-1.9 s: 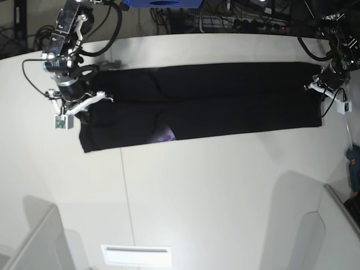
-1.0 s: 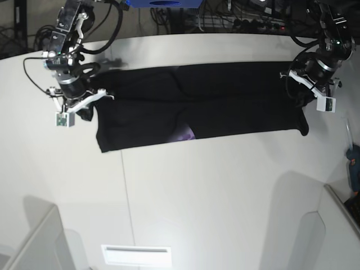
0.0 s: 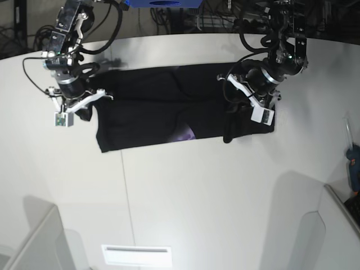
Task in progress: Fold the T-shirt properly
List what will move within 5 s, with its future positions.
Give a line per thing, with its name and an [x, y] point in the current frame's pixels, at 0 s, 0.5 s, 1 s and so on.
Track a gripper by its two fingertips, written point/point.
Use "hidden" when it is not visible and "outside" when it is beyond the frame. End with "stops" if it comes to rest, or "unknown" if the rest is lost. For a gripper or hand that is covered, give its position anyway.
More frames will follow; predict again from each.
black T-shirt with sun print: [183, 105] [182, 105] [181, 104] [181, 104] [181, 104] [181, 104] [181, 104] [181, 104] [181, 105] [176, 109] [175, 114]
robot's left gripper: [228, 111]/[226, 110] [220, 114]/[217, 113] [220, 110]/[218, 109] [220, 112]/[211, 110] [208, 118]/[191, 111] [287, 104]/[287, 104] [289, 80]/[289, 80] [284, 86]/[284, 86] [265, 93]/[265, 93] [248, 106]/[248, 106] [241, 106]/[240, 106]
robot's right gripper: [85, 123]/[85, 123] [85, 123]/[85, 123] [85, 124]/[85, 124] [85, 124]/[85, 124] [85, 125]/[85, 125] [100, 137]/[82, 130] [97, 127]/[81, 118] [120, 122]/[104, 116] [119, 117]/[112, 116] [106, 122]/[105, 122] [117, 135]/[115, 135]

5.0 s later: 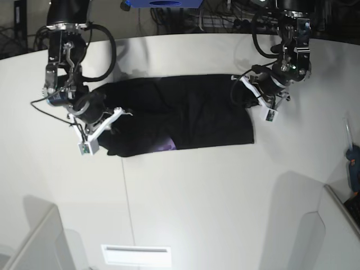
black T-shirt with sun print: [175, 114] [188, 113] [198, 113] [199, 113] [200, 113] [201, 113] [202, 113] [202, 112] [202, 112] [206, 111] [206, 111]
robot's left gripper: [241, 106]/[240, 106] [229, 105]/[229, 105] [229, 104]/[229, 104] [229, 104]/[229, 104] [230, 104]/[230, 104] [229, 102]/[229, 102] [230, 102]/[230, 102] [242, 94]/[242, 94] [276, 74]/[276, 74] [287, 68]/[287, 68] [287, 69]/[287, 69]
robot's right gripper: [117, 135]/[115, 135] [154, 132]/[152, 132] [191, 128]/[189, 128] [197, 131]/[195, 132] [211, 132]/[209, 132] [213, 127]/[211, 127] [223, 129]/[221, 130] [220, 127]/[218, 127] [222, 128]/[220, 129] [228, 125]/[226, 126] [228, 125]/[226, 125]

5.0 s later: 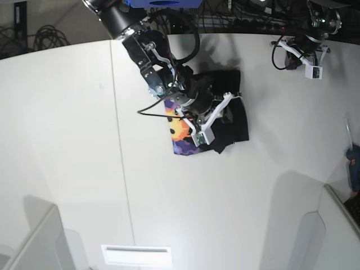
black T-shirt with sun print: [206, 111] [206, 111] [206, 111] [207, 111] [212, 110] [216, 109] [216, 109] [216, 109] [216, 109] [212, 109] [205, 108]
robot's left gripper: [287, 69]/[287, 69] [287, 69]/[287, 69] [298, 67]/[298, 67] [309, 66]/[309, 66] [309, 65]/[309, 65] [307, 63]/[307, 63] [299, 94]/[278, 91] [278, 107]/[256, 108] [257, 115]/[237, 116] [239, 115]/[223, 115] [225, 111]/[221, 111]
robot's right gripper: [228, 125]/[226, 125] [230, 122]/[221, 124] [250, 112]/[231, 118] [266, 102]/[248, 112] [280, 106]/[264, 122] [217, 134]/[217, 134] [200, 122]/[200, 122] [175, 119]/[175, 119] [173, 121]/[172, 121] [172, 121]/[172, 121] [151, 122]/[150, 122]

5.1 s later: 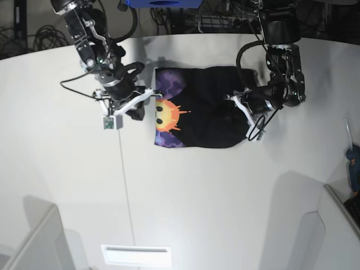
black T-shirt with sun print: [204, 107] [195, 107] [187, 106] [180, 106] [173, 107] [166, 107] [164, 108] [166, 109] stops
robot's left gripper: [222, 112]/[219, 111] [213, 121]/[210, 116] [199, 128]/[198, 122] [176, 130]/[175, 124] [163, 126]/[163, 120] [160, 124]/[160, 119] [160, 130]/[161, 119] [162, 152]/[164, 123] [170, 174]/[165, 160] [229, 139]/[228, 139] [238, 66]/[238, 66]
robot's right gripper: [139, 122]/[139, 122] [103, 107]/[103, 107] [94, 95]/[94, 95] [94, 86]/[93, 86] [94, 86]/[94, 86] [97, 86]/[97, 86] [97, 87]/[97, 87] [97, 87]/[97, 87] [88, 93]/[88, 93] [67, 80]/[67, 80] [70, 45]/[69, 45]

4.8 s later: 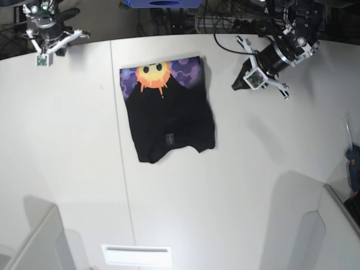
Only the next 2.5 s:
robot's left gripper: [235, 89]/[235, 88] [235, 32]/[235, 32] outside outside outside outside
robot's right gripper: [64, 58]/[63, 58] [93, 10]/[93, 10] outside outside outside outside

